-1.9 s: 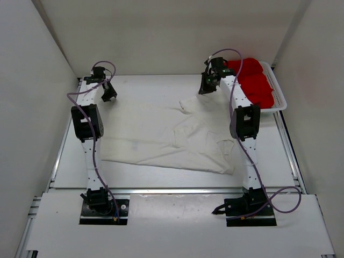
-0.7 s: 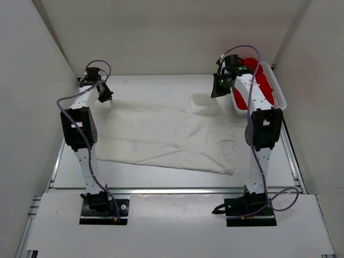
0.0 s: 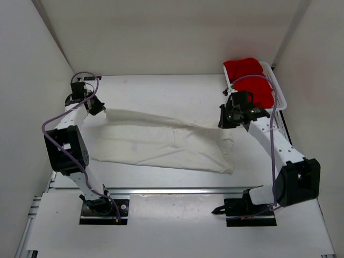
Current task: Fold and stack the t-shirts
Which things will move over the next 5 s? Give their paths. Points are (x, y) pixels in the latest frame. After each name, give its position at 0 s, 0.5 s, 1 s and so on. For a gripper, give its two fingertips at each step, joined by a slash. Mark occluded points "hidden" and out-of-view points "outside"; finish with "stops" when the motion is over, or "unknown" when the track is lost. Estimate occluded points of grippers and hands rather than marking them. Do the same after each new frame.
white t-shirt: (163, 143) (163, 146) (164, 148) (164, 148) (164, 148) (165, 149) (166, 149) stops
robot's left gripper: (103, 108)/(103, 108) (98, 126)/(98, 125) (108, 117)/(113, 109) (152, 144)/(157, 141) (149, 145)/(154, 142) (150, 142)/(155, 140) (154, 133)/(159, 131) (167, 136)/(173, 134) (158, 139)/(162, 135) (151, 136)/(155, 132) (147, 139)/(152, 135)
robot's right gripper: (219, 126)/(219, 126) (222, 156)/(222, 156) (216, 145)/(216, 145) (195, 136)/(200, 135) (195, 140)/(195, 140) (187, 154)/(187, 154) (181, 154)/(184, 154) (223, 141)/(227, 143) (225, 135)/(225, 135) (226, 125)/(229, 127) (215, 157)/(215, 157)

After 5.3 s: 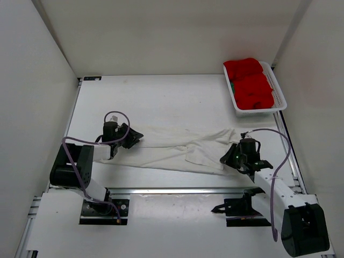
white t-shirt: (169, 149) (161, 135) (153, 121) (152, 118) (152, 118) (168, 125) (184, 129) (184, 129) (183, 127) (182, 123) (182, 116)
robot's left gripper: (138, 140)/(143, 135) (143, 136)/(148, 132) (135, 139)/(141, 134) (131, 138)/(137, 135) (131, 135)/(137, 132) (138, 140)/(146, 138) (146, 168)/(157, 168) (160, 173)/(166, 174) (159, 183)/(159, 183) (158, 153)/(158, 153) (160, 120)/(160, 120)
robot's right gripper: (220, 159)/(220, 160) (203, 147)/(203, 147) (179, 95)/(181, 96) (169, 120)/(173, 119) (144, 143)/(149, 143) (182, 144)/(182, 144) (202, 167)/(208, 168) (208, 178)/(210, 179) (204, 187)/(204, 187) (209, 155)/(209, 155) (206, 120)/(206, 120)

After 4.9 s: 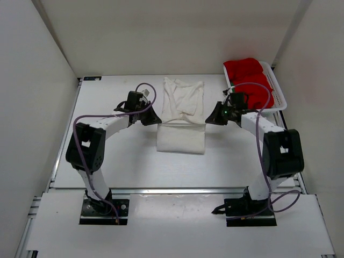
white t-shirt: (182, 117) (182, 115) (182, 115) (181, 116) (181, 116) (181, 116) (181, 117) (180, 119) (179, 122) (178, 124) (177, 118)
robot's left gripper: (160, 121)/(160, 121) (155, 116)/(161, 113) (165, 139)/(170, 137) (163, 146)/(168, 144) (153, 145)/(158, 143) (152, 150)/(158, 148) (156, 147)/(159, 146) (155, 157)/(155, 157) (149, 159)/(149, 159) (153, 113)/(153, 113) (146, 103)/(151, 99)
robot's right gripper: (206, 121)/(206, 121) (204, 115)/(207, 117) (188, 123)/(188, 123) (184, 115)/(184, 115) (196, 126)/(196, 126) (199, 145)/(202, 146) (198, 148)/(200, 149) (199, 157)/(199, 157) (196, 161)/(196, 161) (197, 110)/(197, 110) (194, 99)/(200, 102)

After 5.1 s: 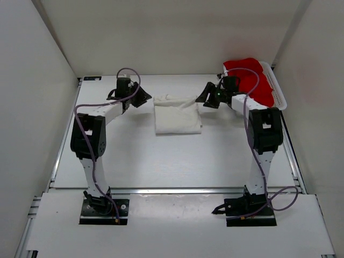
white t-shirt: (177, 115) (176, 119) (175, 123) (175, 121) (174, 119) (174, 119) (169, 114) (113, 104) (102, 100) stops
robot's left gripper: (147, 101)/(152, 96) (164, 129)/(168, 126) (164, 127)/(168, 124) (159, 111)/(162, 107) (151, 109)/(157, 103) (151, 116)/(160, 112) (159, 108)/(159, 108) (90, 109)/(90, 108) (88, 105)/(88, 103) (84, 110)/(88, 96) (101, 105)/(101, 104)
robot's right gripper: (196, 101)/(202, 104) (190, 127)/(190, 127) (188, 125)/(188, 125) (189, 114)/(189, 114) (187, 108)/(188, 109) (188, 112)/(195, 113) (190, 134)/(195, 135) (183, 145)/(187, 145) (185, 149)/(189, 150) (187, 148)/(187, 148) (211, 102)/(211, 102)

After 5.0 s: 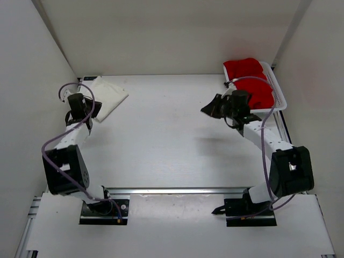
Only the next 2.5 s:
robot's left gripper: (99, 104)/(100, 103) (142, 127)/(144, 126) (156, 139)/(158, 138) (156, 139)/(159, 138) (158, 137)/(162, 135) (159, 136)/(164, 134)
robot's right gripper: (201, 110)/(201, 110) (249, 93)/(255, 97) (256, 97)/(266, 103) (257, 102)/(257, 102) (252, 58)/(252, 58) (269, 74)/(270, 74)

